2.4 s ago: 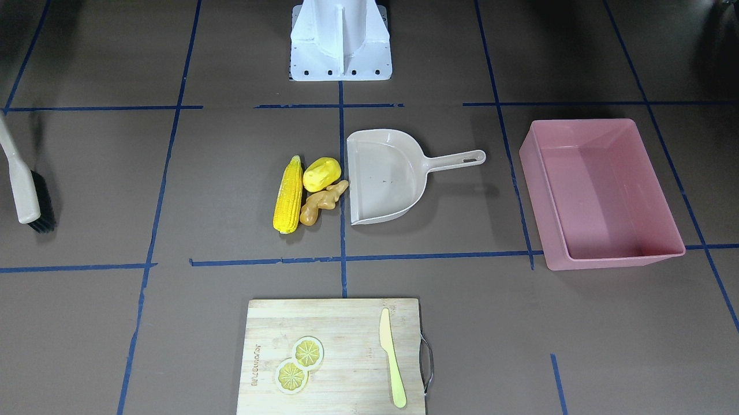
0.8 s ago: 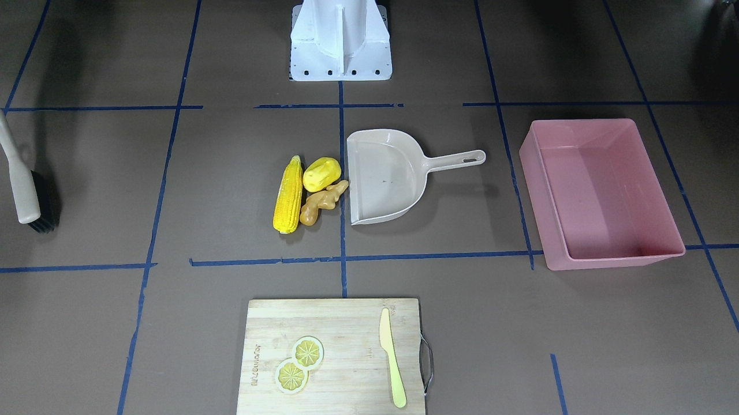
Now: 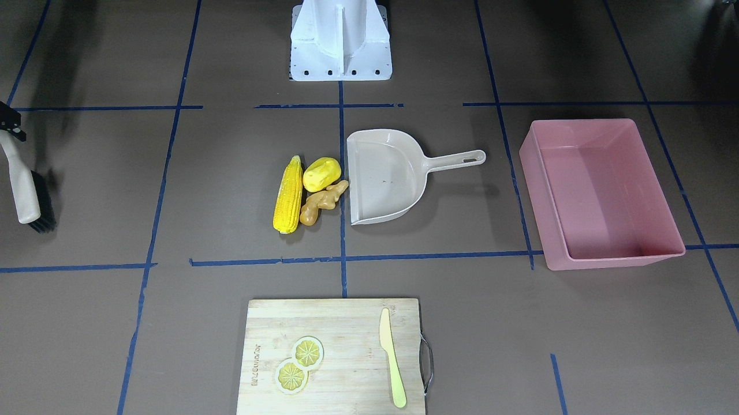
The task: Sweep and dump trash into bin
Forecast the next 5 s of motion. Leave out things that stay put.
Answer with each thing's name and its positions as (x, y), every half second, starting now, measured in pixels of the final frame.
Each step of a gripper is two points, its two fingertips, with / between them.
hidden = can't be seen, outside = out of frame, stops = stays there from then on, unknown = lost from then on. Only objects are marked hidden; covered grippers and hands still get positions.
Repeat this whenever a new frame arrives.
white brush with black bristles: (25, 184) (25, 186) (25, 188) (24, 190) (90, 179) (128, 174) (161, 171) (193, 168) (201, 167) stops
robot's left gripper: outside outside outside outside outside (729, 198)/(681, 167) (588, 192)/(558, 152) (477, 183)/(461, 143) (444, 177)/(434, 141) (441, 181)/(433, 146) (442, 193)/(435, 159)
robot's right gripper: (17, 140)/outside (20, 140)/outside (19, 148)/(6, 151) (38, 141)/(25, 142) (101, 133)/(89, 134) (179, 124)/(168, 125) (208, 127)/(197, 128) stops

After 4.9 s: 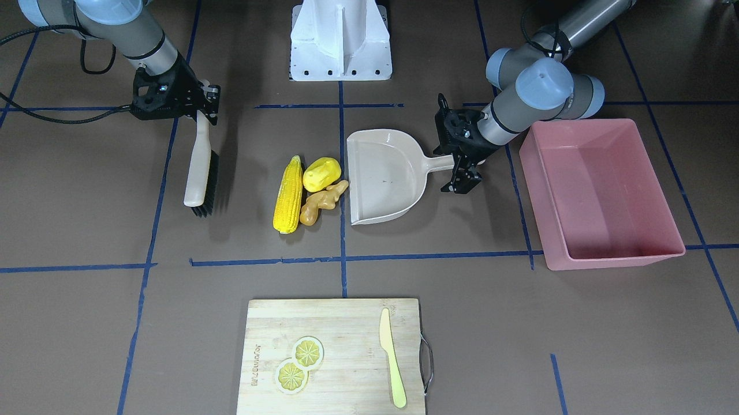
white brush with black bristles: (201, 167) (201, 167) (201, 167) (202, 167) (202, 167) (203, 167) (204, 167) (209, 168) (217, 168) (225, 169) (238, 169)
beige dustpan: (394, 174) (394, 174) (396, 174) (399, 173) (402, 172) (409, 174) (417, 177) (415, 178) (405, 177) (396, 177) (391, 176)
robot's left gripper: (442, 191)/(435, 156) (440, 193)/(434, 160) (434, 185)/(430, 167) (437, 182)/(434, 170) (447, 178)/(444, 165) (458, 180)/(454, 167) (477, 188)/(474, 175) (454, 175)/(453, 163) (445, 174)/(442, 162) (436, 175)/(434, 163) (433, 174)/(431, 162)
robot's right gripper: (214, 127)/(203, 128) (213, 128)/(202, 128) (214, 128)/(202, 129) (214, 128)/(203, 129) (214, 128)/(203, 129) (215, 128)/(204, 128) (215, 128)/(204, 129) (217, 129)/(206, 129) (219, 129)/(208, 129) (231, 134)/(220, 135) (246, 135)/(236, 136)

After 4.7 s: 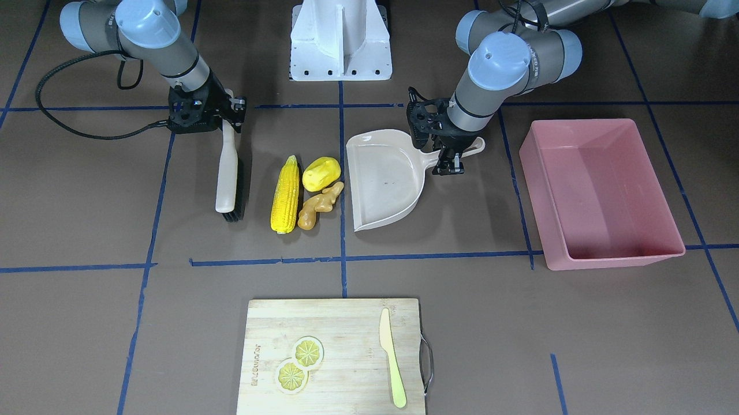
white brush with black bristles: (229, 169) (246, 169) (263, 170) (280, 171) (297, 172) (313, 172) (328, 171) (343, 169) (352, 164) (354, 158) (347, 150)
yellow corn cob: (285, 197) (285, 197) (286, 197) (302, 199) (317, 200) (334, 197) (350, 190) (366, 183) (376, 183) stops
yellow potato: (321, 174) (321, 174) (322, 174) (331, 172) (341, 170) (353, 167) (366, 162) (379, 158) (387, 156) stops
tan ginger root: (319, 205) (319, 205) (319, 205) (332, 206) (345, 207) (353, 209) (357, 212) stops
robot's right gripper: (239, 136)/(228, 137) (257, 134)/(246, 135) (274, 137)/(264, 137) (287, 141)/(277, 142) (303, 143)/(293, 145) (324, 143)/(314, 145) (339, 143)/(329, 145) (349, 143)/(339, 145) (359, 139)/(348, 141) (361, 136)/(351, 139) (360, 126)/(349, 128)

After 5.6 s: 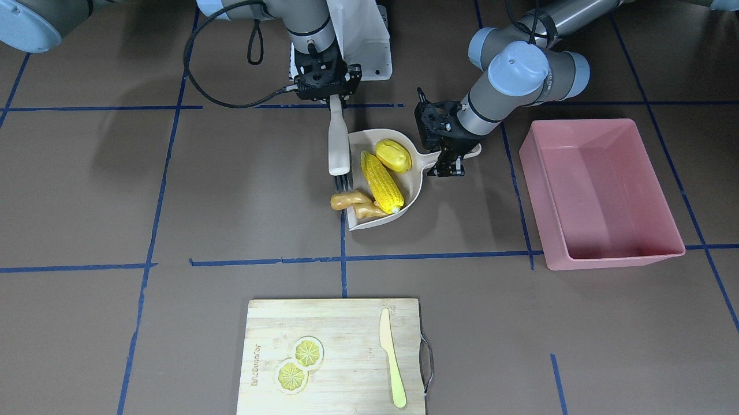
white brush with black bristles: (338, 141) (313, 150) (289, 159) (268, 168) (262, 174) (262, 174) (260, 175) (258, 176) stops
beige dustpan: (389, 175) (408, 181) (426, 187) (457, 194) (535, 209) (623, 223) (687, 224) (714, 218) (717, 208) (715, 205) (713, 202)
yellow corn cob: (381, 183) (402, 188) (423, 192) (457, 199) (537, 211) (623, 226) (684, 220) (710, 212) (712, 202) (673, 209) (630, 216)
yellow potato: (393, 156) (412, 159) (431, 163) (461, 168) (535, 178) (614, 191) (675, 190) (704, 184) (711, 176) (666, 169) (617, 162)
tan ginger root: (359, 205) (381, 209) (404, 213) (439, 220) (522, 237) (612, 252) (680, 246) (705, 237) (703, 228) (653, 229) (599, 231)
robot's left gripper: (429, 176)/(426, 164) (429, 174)/(425, 161) (453, 180)/(448, 167) (506, 190)/(500, 176) (583, 196)/(574, 182) (665, 205)/(653, 191) outside/(727, 187) outside outside outside outside
robot's right gripper: (345, 113)/(334, 115) (306, 120)/(294, 121) (284, 127)/(272, 128) (273, 136)/(261, 137) (268, 141)/(256, 141) (268, 141)/(256, 141) (266, 141)/(254, 142) (265, 141)/(253, 142) stops

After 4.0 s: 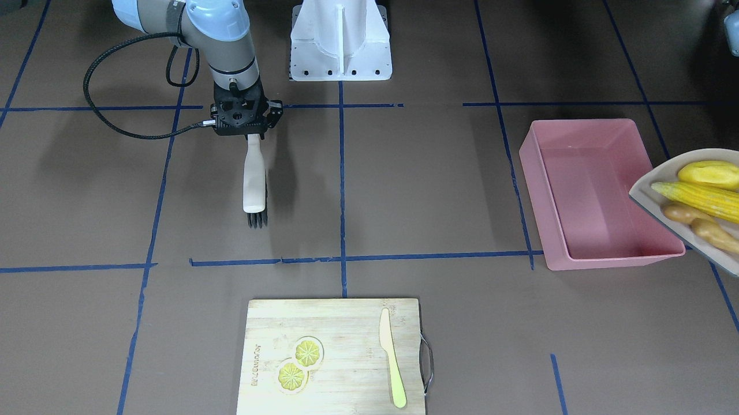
beige dustpan: (717, 207) (715, 205) (712, 202) (706, 207) (695, 219) (583, 203) (463, 183) (421, 172) (398, 167) stops
yellow corn cob: (712, 202) (670, 209) (627, 216) (605, 220) stops
yellow potato: (711, 175) (662, 168) (614, 161) (589, 158) stops
tan ginger root: (703, 227) (649, 229) (595, 231) (568, 232) stops
robot's left gripper: outside outside outside outside outside/(737, 177) (619, 192)/(608, 178) (507, 177)/(502, 163) (447, 171)/(445, 158) (435, 174)/(434, 162) (434, 180)/(432, 163) (442, 184)/(435, 148)

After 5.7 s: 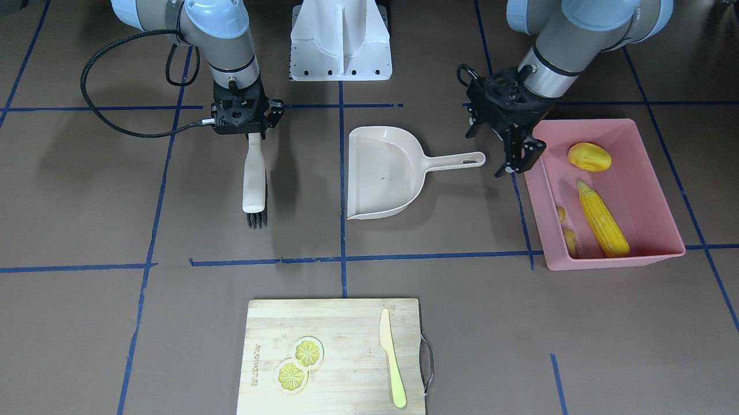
white brush with black bristles: (254, 176) (255, 176) (255, 176) (254, 177) (244, 178) (168, 185) (99, 190) (60, 184) (32, 178) (41, 176) (50, 174)
robot's left gripper: (497, 177)/(470, 141) (581, 198)/(537, 170) outside/(688, 175) outside outside outside outside outside outside stops
robot's right gripper: (262, 142)/(250, 143) (262, 142)/(250, 142) (262, 142)/(250, 143) (263, 141)/(250, 142) (259, 143)/(246, 144) (204, 149)/(191, 150) (109, 145)/(96, 147) (59, 138)/(47, 139) (46, 139)/(34, 140) (46, 142)/(28, 142) (21, 139)/outside

